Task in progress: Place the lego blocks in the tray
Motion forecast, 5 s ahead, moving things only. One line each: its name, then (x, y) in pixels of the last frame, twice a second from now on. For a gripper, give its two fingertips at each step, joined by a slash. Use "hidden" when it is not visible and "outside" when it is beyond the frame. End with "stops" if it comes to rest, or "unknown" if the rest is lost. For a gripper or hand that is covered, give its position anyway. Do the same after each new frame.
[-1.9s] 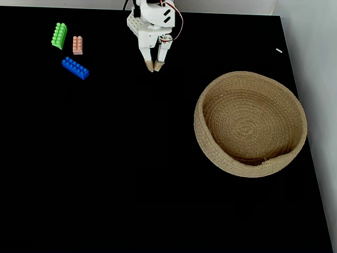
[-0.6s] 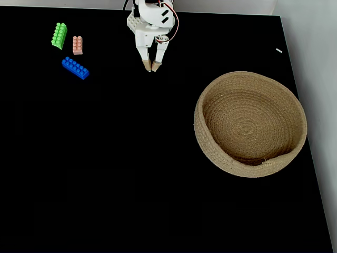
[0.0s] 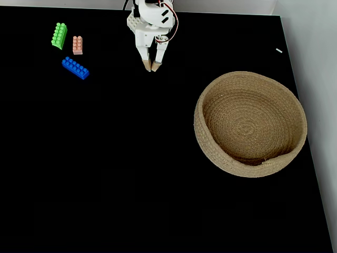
blue lego block: (75, 68) (75, 68) (75, 68) (75, 68) (75, 68) (75, 68) (75, 68) (75, 68) (75, 68) (74, 70) (66, 75)
white robot gripper: (150, 71)/(153, 71) (146, 71)/(150, 71) (120, 64)/(136, 61) (95, 59)/(116, 54) (76, 62)/(98, 56) (64, 70)/(87, 62) (68, 76)/(90, 67) (69, 75)/(88, 68) (68, 74)/(87, 67) (64, 75)/(83, 70) (60, 77)/(73, 75)

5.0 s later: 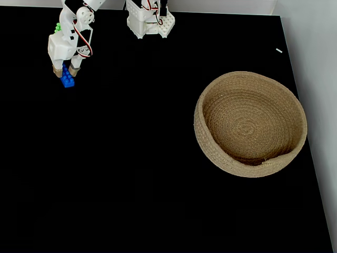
blue lego block: (66, 75) (136, 82) (206, 89) (231, 106) (228, 123) stops
white robot gripper: (60, 77)/(73, 75) (130, 84)/(145, 80) (201, 90)/(218, 84) (186, 91)/(212, 86) (116, 80)/(150, 80) (83, 54)/(114, 57) (69, 45)/(101, 48) (71, 45)/(100, 46) (68, 46)/(97, 47) (70, 46)/(96, 47) (67, 46)/(85, 48)

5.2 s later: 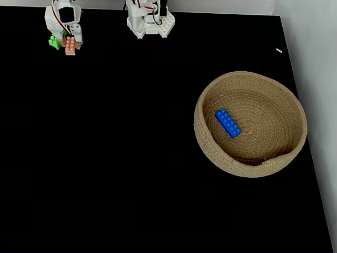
pink lego block: (70, 46) (81, 76) (125, 102) (178, 127) (220, 147) stops
white robot gripper: (64, 46)/(77, 49) (75, 76)/(89, 81) (99, 88)/(121, 89) (127, 95)/(159, 92) (140, 95)/(179, 90) (97, 69)/(131, 70) (53, 43)/(83, 50) (42, 34)/(72, 43) (43, 34)/(75, 43) (42, 35)/(75, 43) (39, 35)/(74, 44)

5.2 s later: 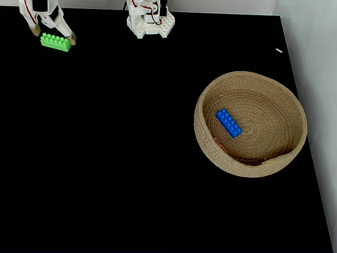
green lego block: (56, 42) (54, 42) (52, 42) (51, 49) (74, 79) (202, 109) (232, 109) (235, 111) stops
white robot gripper: (38, 35)/(73, 45) (39, 36)/(71, 46) (39, 36)/(69, 48) (39, 43)/(69, 55) (58, 75)/(95, 86) (184, 119)/(220, 104) (226, 112)/(255, 90) (169, 108)/(199, 101) (145, 94)/(154, 92) (147, 76)/(151, 76) (148, 72)/(153, 72)

